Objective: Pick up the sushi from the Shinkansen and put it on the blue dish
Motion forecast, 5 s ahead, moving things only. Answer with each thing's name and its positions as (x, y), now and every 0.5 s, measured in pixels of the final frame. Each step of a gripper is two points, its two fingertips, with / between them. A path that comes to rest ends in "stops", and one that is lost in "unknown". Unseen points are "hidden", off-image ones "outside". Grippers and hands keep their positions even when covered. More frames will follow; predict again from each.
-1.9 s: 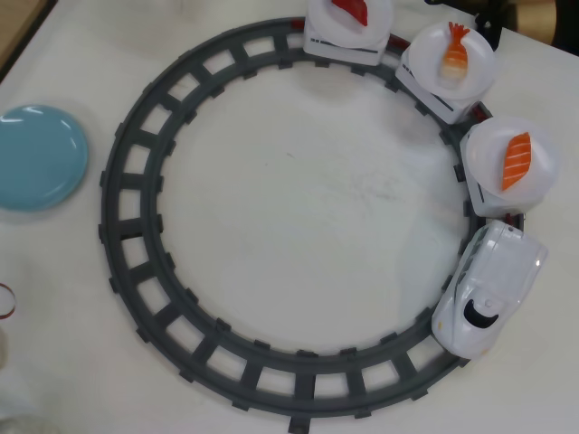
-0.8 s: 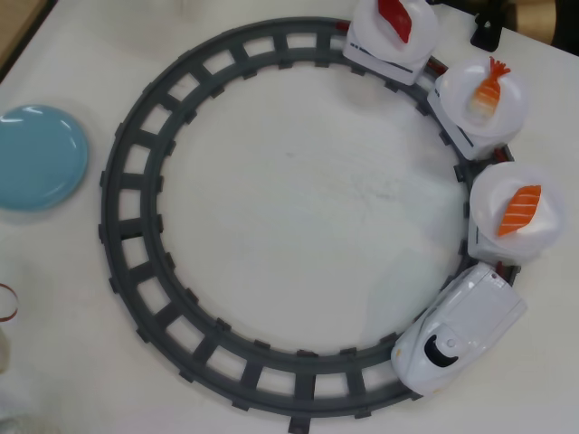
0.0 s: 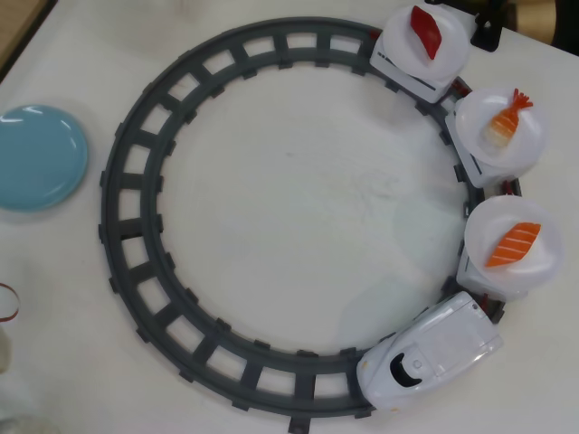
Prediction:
orange salmon sushi: (514, 245) (506, 266) (495, 287) (481, 306) (465, 325) (445, 342) (424, 355) (401, 366) (375, 372) (349, 379) (321, 381)
shrimp sushi: (507, 121) (515, 142) (522, 164) (524, 187) (524, 211) (522, 234) (516, 256) (508, 278) (493, 299) (479, 319) (461, 337)
red tuna sushi: (426, 32) (444, 44) (462, 58) (478, 74) (492, 92) (504, 111) (514, 132) (520, 154) (524, 176) (527, 200) (524, 223)
white toy Shinkansen engine: (429, 353) (407, 364) (384, 373) (358, 378) (331, 381) (303, 382) (276, 378) (249, 370) (224, 360) (199, 346) (179, 331)
train car with white plate: (511, 247) (504, 268) (494, 288) (480, 308) (464, 326) (446, 343) (426, 355) (404, 366) (380, 374) (354, 380) (327, 381)
train car with white plate: (498, 136) (508, 155) (514, 175) (516, 196) (515, 218) (512, 241) (506, 261) (497, 282) (484, 302) (469, 321) (451, 338)
train car with white plate: (422, 52) (440, 64) (456, 78) (470, 94) (484, 112) (495, 131) (504, 150) (511, 170) (515, 191) (516, 213) (513, 236)
white robot gripper: outside (11, 215)/(30, 246) (22, 175)/(43, 213) (123, 167)/(137, 216) (216, 198)/(220, 252) (277, 274)/(273, 327) (319, 323)/(317, 372) (341, 335)/(339, 383) (336, 332)/(330, 390) (336, 332)/(317, 394) (327, 339)/(303, 398)

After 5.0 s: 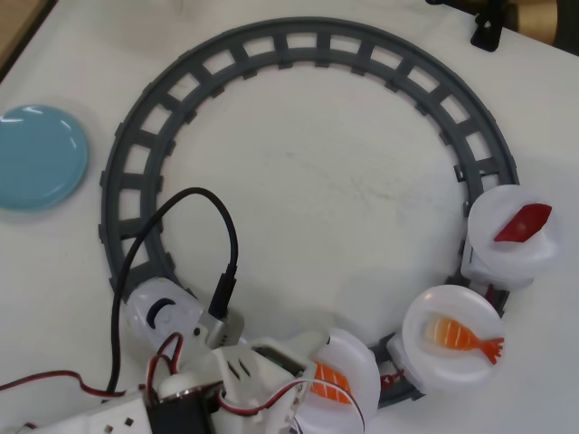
orange salmon sushi: (321, 381) (295, 381) (274, 321) (253, 261) (93, 179) (12, 152) (13, 173) (4, 158) (7, 153) (15, 135) (15, 135)
shrimp sushi: (461, 337) (441, 353) (416, 364) (392, 375) (365, 381) (337, 384) (308, 385) (279, 381) (249, 372) (224, 362) (200, 346)
red tuna sushi: (524, 223) (518, 247) (509, 269) (499, 290) (485, 311) (469, 330) (451, 347) (426, 361) (400, 373) (373, 381) (345, 385)
white toy Shinkansen engine: (179, 331) (162, 314) (152, 295) (143, 277) (137, 256) (132, 235) (127, 212) (124, 190) (125, 167) (129, 147) (138, 128)
train car with white plate: (327, 381) (299, 380) (274, 374) (248, 367) (224, 357) (202, 344) (181, 328) (163, 309) (147, 288) (133, 267) (126, 243)
train car with white plate: (451, 338) (432, 353) (409, 362) (385, 372) (360, 378) (334, 380) (306, 380) (278, 376) (250, 369) (226, 359) (203, 344)
train car with white plate: (513, 236) (507, 258) (497, 277) (487, 297) (472, 317) (455, 335) (437, 349) (413, 362) (388, 373) (362, 378) (335, 381)
white robot gripper: (327, 339)/(303, 398) (297, 340)/(277, 394) (270, 290)/(255, 335) (242, 240)/(234, 277) (79, 162)/(79, 195) outside (3, 157)/(11, 191) outside outside outside outside

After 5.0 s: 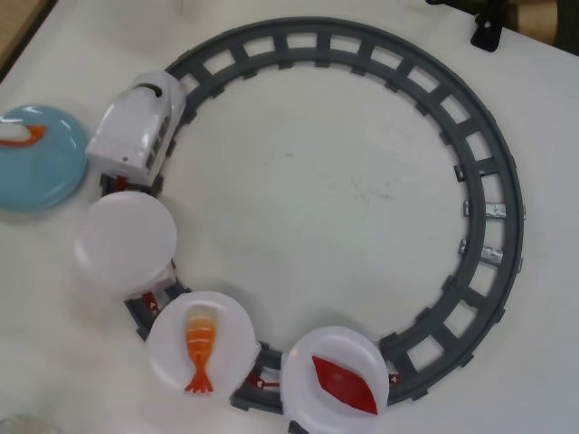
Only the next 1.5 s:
shrimp sushi: (200, 346) (180, 329) (162, 310) (151, 297)
red tuna sushi: (345, 385) (315, 386) (288, 383) (271, 380)
white toy Shinkansen engine: (138, 128) (148, 111) (160, 96) (168, 87)
train car with white plate: (126, 243) (120, 220) (118, 197) (118, 184)
train car with white plate: (203, 344) (183, 329) (164, 311) (154, 299)
train car with white plate: (335, 381) (307, 380) (280, 376) (264, 373)

